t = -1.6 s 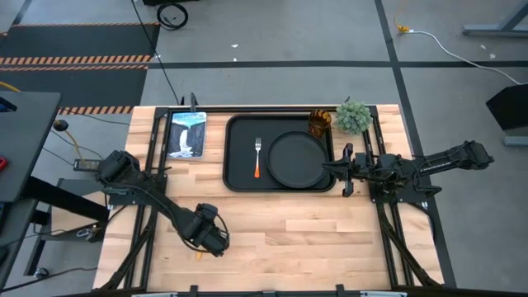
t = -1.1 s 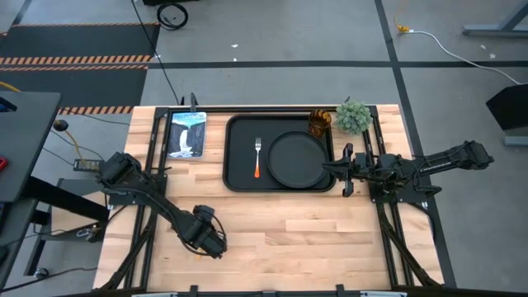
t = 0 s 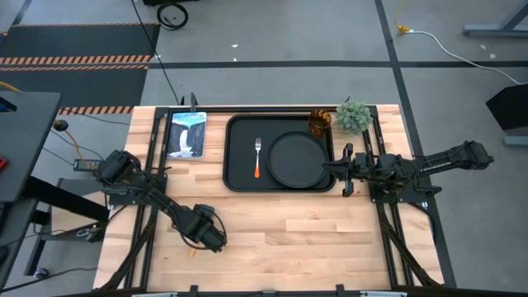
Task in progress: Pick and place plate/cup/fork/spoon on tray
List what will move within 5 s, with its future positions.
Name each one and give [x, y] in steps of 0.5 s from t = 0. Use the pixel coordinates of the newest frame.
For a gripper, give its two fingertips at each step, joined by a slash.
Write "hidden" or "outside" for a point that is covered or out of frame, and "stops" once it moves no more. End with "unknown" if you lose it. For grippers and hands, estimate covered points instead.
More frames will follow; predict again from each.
spoon with orange handle: [202, 233] [227, 208] [241, 174] [242, 167] [243, 160] stops
left gripper: [205, 234]/[200, 233] [229, 210]/[224, 208] [243, 175]/[238, 174] [245, 168]/[240, 167] [246, 161]/[241, 161] [251, 153]/[242, 152] [263, 143]/[244, 139] [281, 162]/[264, 150] [299, 175]/[293, 161] [283, 184]/[277, 167] [259, 193]/[250, 171]

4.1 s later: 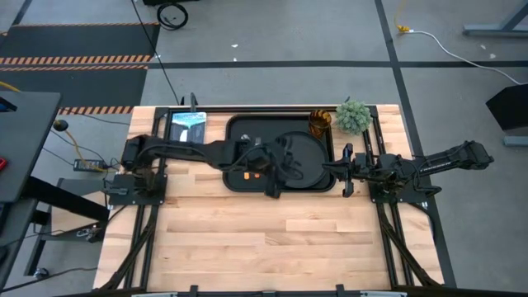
left gripper: [302, 177]/[299, 163] [278, 186]/[271, 168] [254, 195]/[244, 172] [233, 193]/[228, 176] [215, 193]/[216, 181] [206, 190]/[209, 180] [205, 186]/[207, 176] stops

